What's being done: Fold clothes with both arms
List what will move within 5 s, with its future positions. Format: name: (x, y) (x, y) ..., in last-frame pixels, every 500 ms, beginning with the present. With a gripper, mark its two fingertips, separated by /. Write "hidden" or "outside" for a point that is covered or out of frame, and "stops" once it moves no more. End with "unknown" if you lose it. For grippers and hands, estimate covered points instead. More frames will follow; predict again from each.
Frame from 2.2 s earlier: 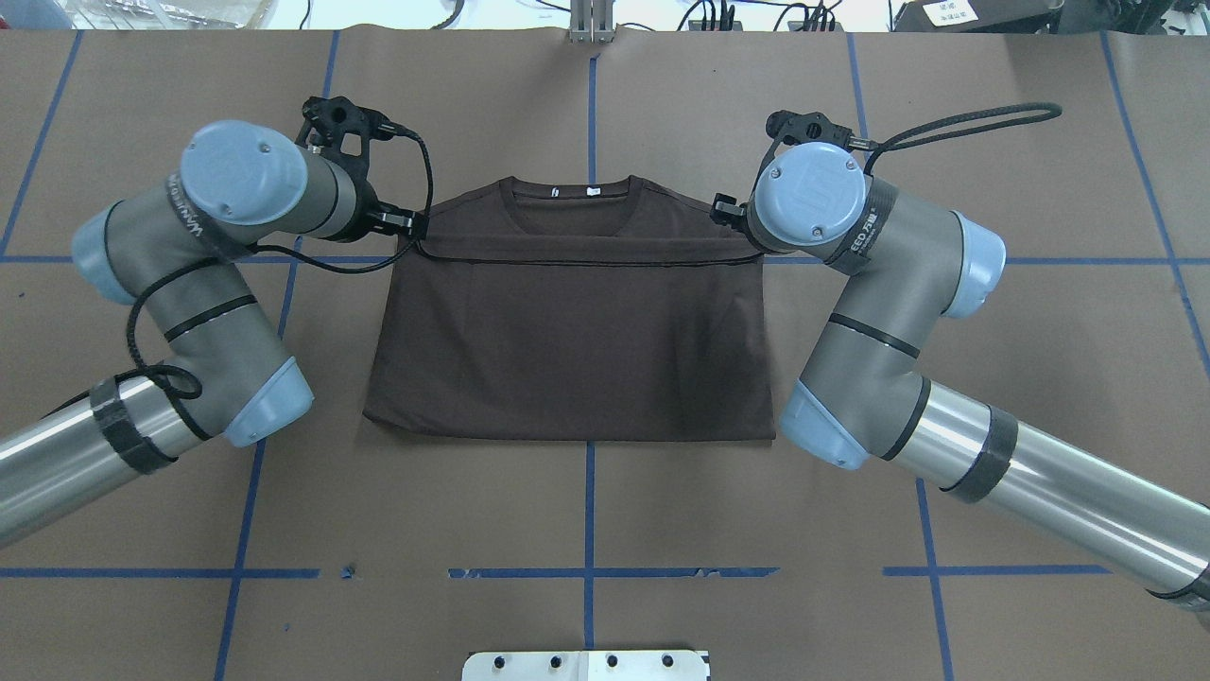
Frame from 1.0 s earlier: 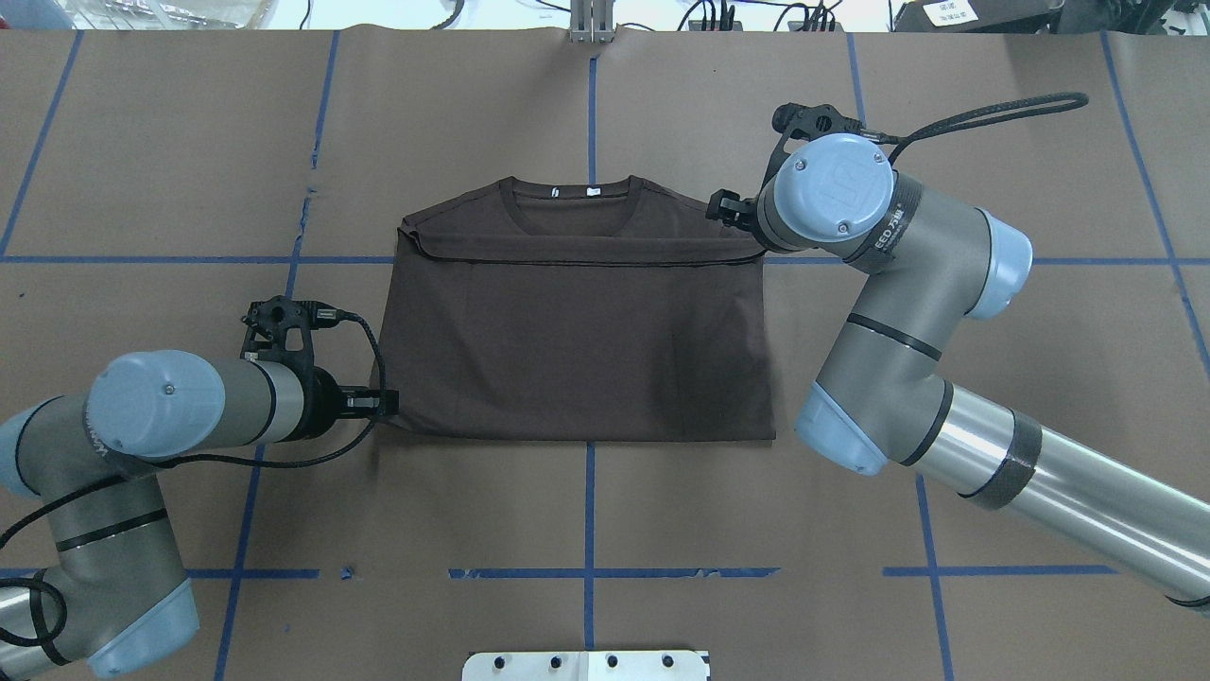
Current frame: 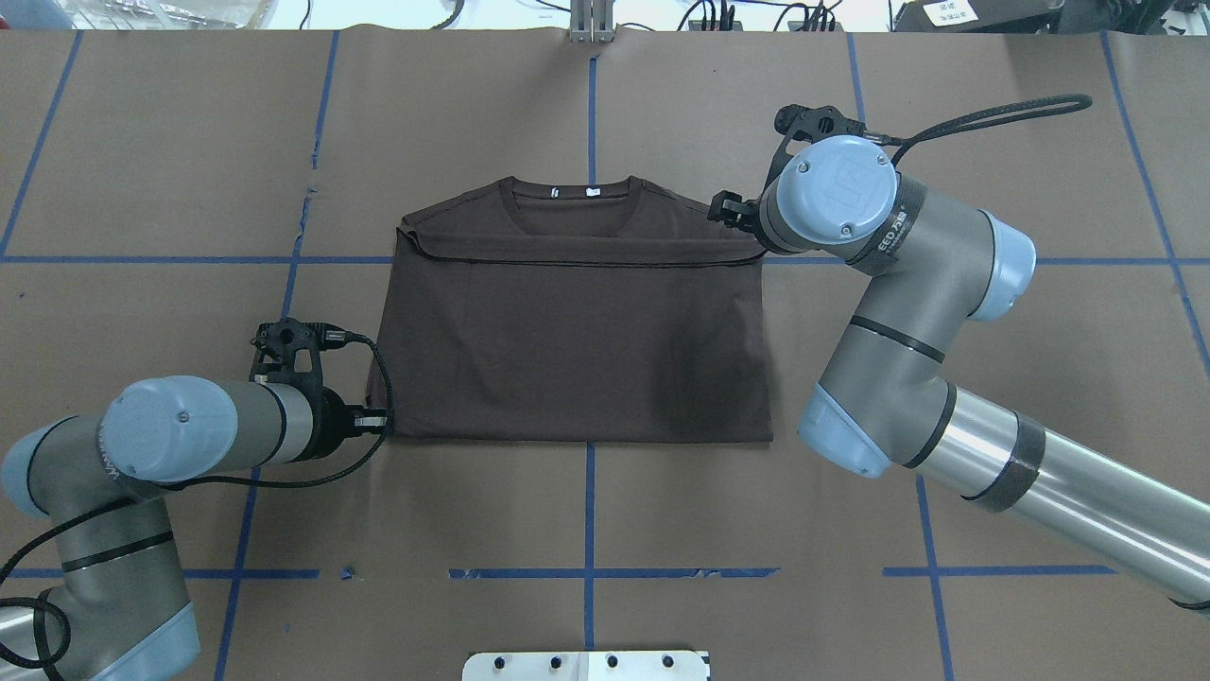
dark brown T-shirt: (573, 318) (540, 313) (511, 275) (492, 237) (484, 233) (484, 233) (484, 233) (484, 233) (484, 234) (484, 240) (509, 277)
robot's left gripper: (380, 417)/(381, 417) (324, 334)/(325, 335) (334, 178)/(336, 179) (331, 106)/(333, 107) (278, 78)/(329, 99) (273, 85)/(334, 110) (281, 94)/(341, 118) (282, 95)/(342, 119) (283, 98)/(343, 122) (299, 114)/(359, 136) (310, 121)/(369, 143)
robot's right gripper: (734, 222)/(802, 240) (734, 223)/(802, 241) (731, 222)/(800, 241) (718, 225)/(786, 245) (665, 226)/(726, 251) (612, 256)/(659, 277) (608, 290)/(651, 307) (611, 299)/(649, 313) (627, 306)/(633, 308) (625, 309)/(627, 309) (656, 400)/(658, 401)

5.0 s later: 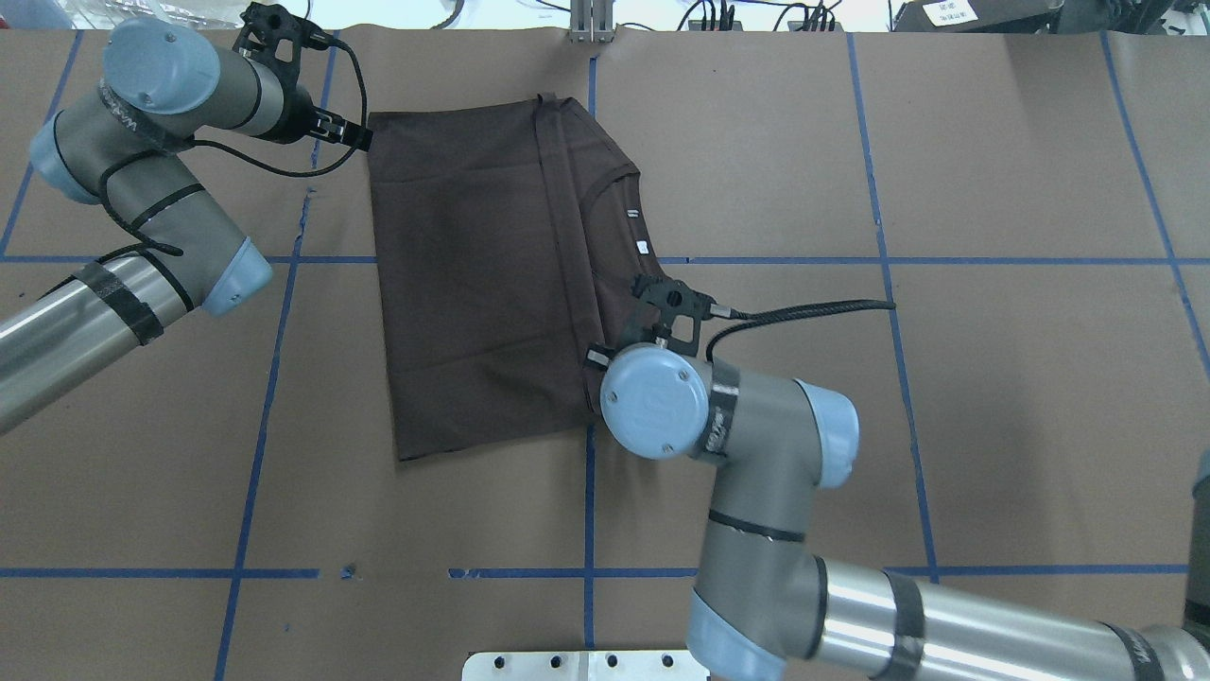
dark brown T-shirt: (507, 274) (572, 363) (580, 375) stops
robot's right gripper: (654, 397)/(656, 397) (700, 478)/(703, 478) (698, 501)/(725, 507) (670, 524)/(747, 524) (639, 549)/(715, 531) (651, 554)/(703, 537) (659, 556)/(704, 541) (669, 550)/(692, 542) (677, 536)/(679, 536) (696, 532)/(698, 531) (705, 560)/(707, 560)

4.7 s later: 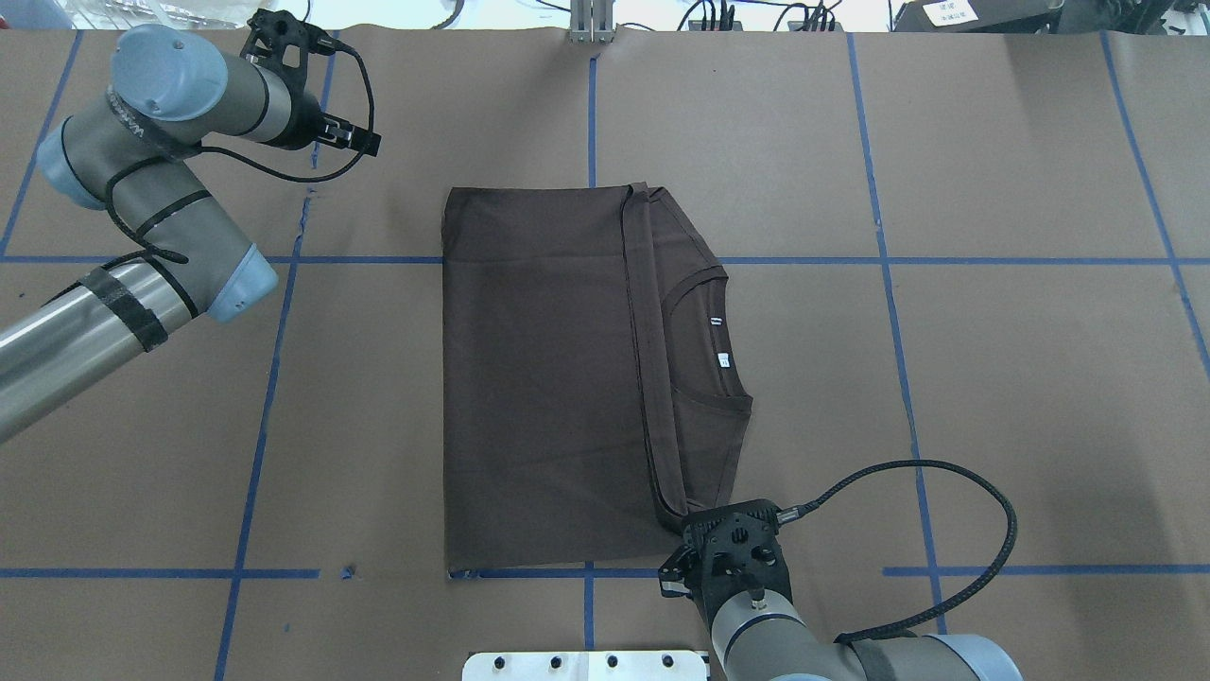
robot's left gripper: (315, 125)/(374, 146) (315, 125)/(374, 146) (316, 126)/(375, 147) (316, 126)/(375, 147) (316, 127)/(376, 148) (316, 127)/(375, 148) (318, 128)/(377, 149) (334, 135)/(393, 154) (374, 202)/(434, 210) (371, 370)/(433, 366) (412, 498)/(457, 484)
robot's right gripper: (703, 541)/(704, 541) (709, 567)/(710, 567) (687, 565)/(734, 564) (675, 525)/(749, 513) (667, 509)/(740, 496) (686, 511)/(759, 496) (724, 475)/(796, 458) (729, 423)/(803, 411) (698, 402)/(770, 410) (714, 391)/(781, 415) (717, 386)/(783, 412)

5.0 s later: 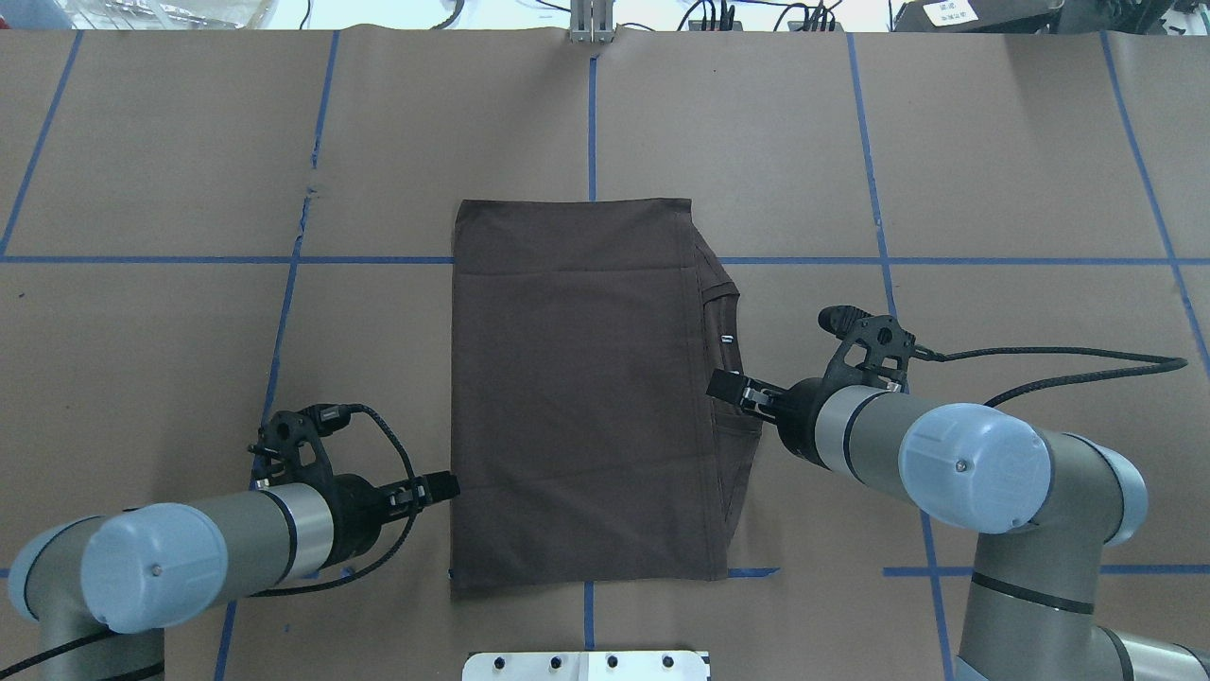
robot's left gripper: (411, 496)/(456, 482) (439, 552)/(483, 534) (449, 579)/(485, 562) (451, 583)/(486, 566) (455, 581)/(486, 566) (458, 577)/(485, 565) (475, 570)/(476, 570) (483, 570)/(484, 569) stops
robot's right gripper: (717, 386)/(783, 412) (717, 387)/(783, 413) (718, 386)/(784, 413) (719, 384)/(784, 410) (719, 384)/(784, 410) (719, 383)/(785, 410) (719, 385)/(784, 412) (684, 401)/(738, 432) (689, 473)/(740, 504) (697, 505)/(745, 534) (703, 518)/(750, 545)

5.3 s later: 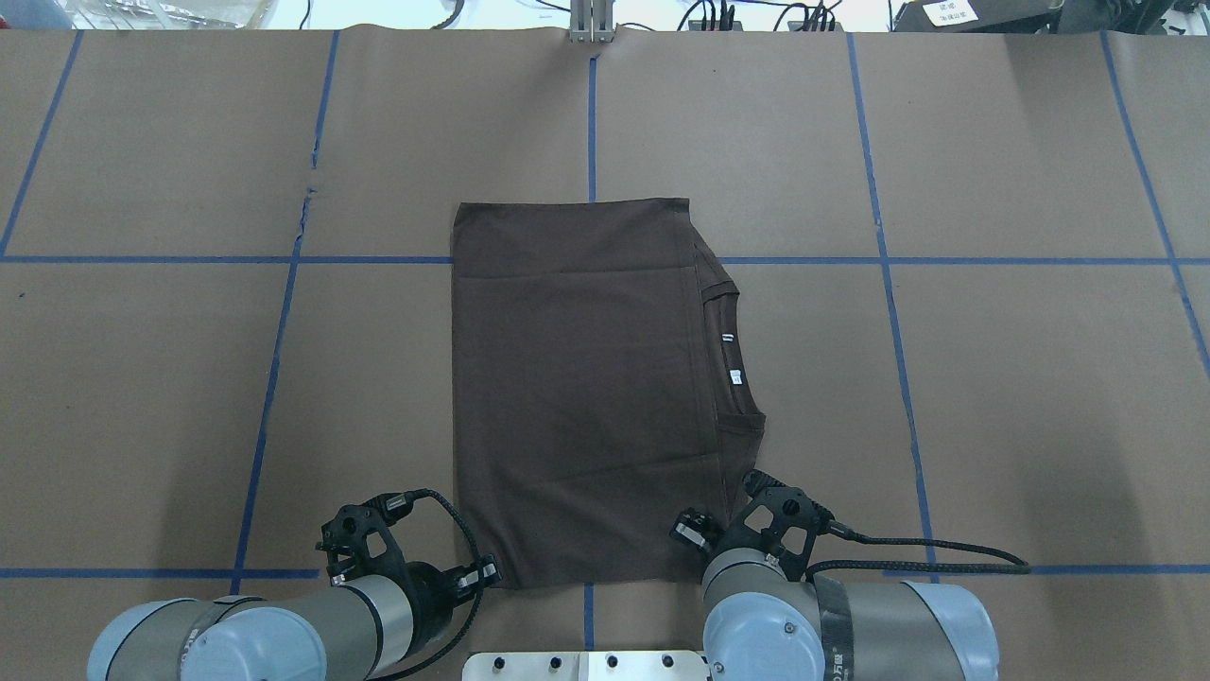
dark brown T-shirt: (594, 393) (594, 393) (594, 393) (594, 400) (595, 413) (599, 425) (603, 436) (605, 427) stops
robot's left gripper: (490, 571)/(491, 571) (490, 571)/(491, 571) (490, 571)/(491, 571) (493, 572)/(494, 571) (478, 598)/(479, 597) (465, 570)/(467, 570) (479, 413)/(481, 412) (480, 360)/(482, 360) (473, 347)/(475, 347) (471, 341)/(472, 340) (468, 331)/(469, 331)
robot's right gripper: (705, 521)/(751, 547) (710, 524)/(743, 544) (723, 528)/(726, 530) (717, 520)/(720, 522) (745, 526)/(748, 528) (765, 519)/(769, 522) (718, 400)/(721, 402) (700, 333)/(703, 335) (694, 329)/(697, 330) (697, 324)/(700, 326) (702, 318)/(705, 320)

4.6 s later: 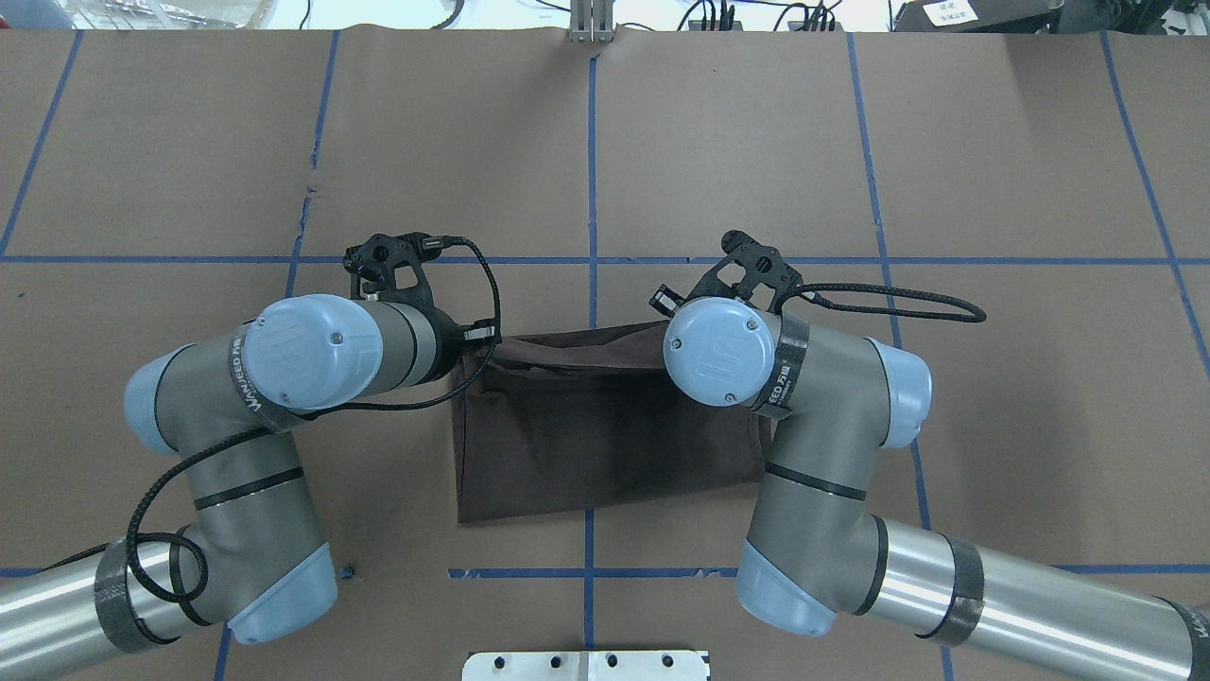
dark brown T-shirt: (605, 420) (605, 417) (605, 415) (605, 413) (605, 412) (605, 407) (605, 397) stops
robot's left gripper: (470, 340)/(472, 339) (467, 330)/(469, 330) (435, 313)/(482, 312) (412, 302)/(482, 303) (409, 302)/(479, 303) (400, 306)/(470, 307) (399, 308)/(469, 308) (412, 315)/(481, 315) (429, 321)/(496, 320) (411, 326)/(477, 327) (369, 292)/(436, 299)
robot's right gripper: (698, 323)/(701, 325) (702, 319)/(705, 320) (663, 320)/(709, 342) (619, 381)/(690, 395) (627, 388)/(697, 393) (628, 342)/(696, 348) (649, 249)/(713, 261) (655, 196)/(720, 212) (658, 194)/(724, 211) (665, 198)/(730, 215) (669, 201)/(735, 218)

